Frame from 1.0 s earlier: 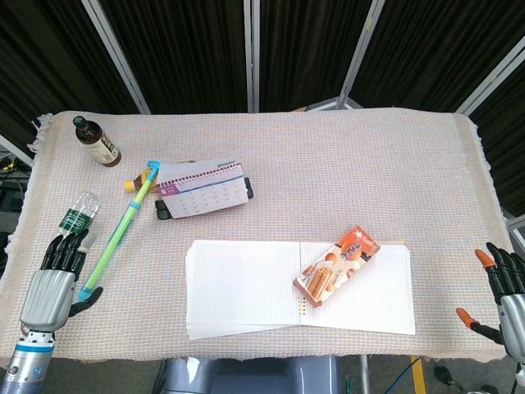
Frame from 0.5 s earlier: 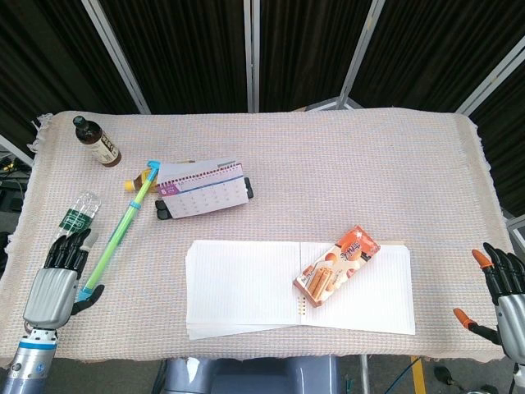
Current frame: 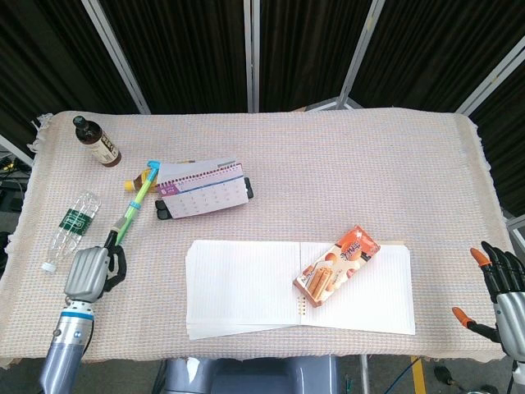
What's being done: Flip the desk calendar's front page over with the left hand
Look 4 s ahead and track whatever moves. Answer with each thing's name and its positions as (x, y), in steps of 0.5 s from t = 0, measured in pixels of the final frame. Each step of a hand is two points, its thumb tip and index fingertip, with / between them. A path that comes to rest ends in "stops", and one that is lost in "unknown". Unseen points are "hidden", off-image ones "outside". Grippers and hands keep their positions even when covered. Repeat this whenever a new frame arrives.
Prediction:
spiral-bound desk calendar: (203, 189) (203, 189) (203, 189) (203, 188) (207, 184) (209, 183) (211, 171) (207, 168) (206, 176)
left robot hand: (119, 248)/(124, 218) (162, 245)/(167, 218) (170, 238)/(174, 213) (174, 232)/(176, 209) (186, 223)/(193, 205) (196, 214)/(204, 194) (191, 198)/(194, 164) (182, 196)/(175, 151) (173, 206)/(165, 158)
right robot hand: (454, 309)/(472, 250) (460, 309)/(482, 248) (463, 308)/(486, 247) (465, 306)/(491, 245) stops

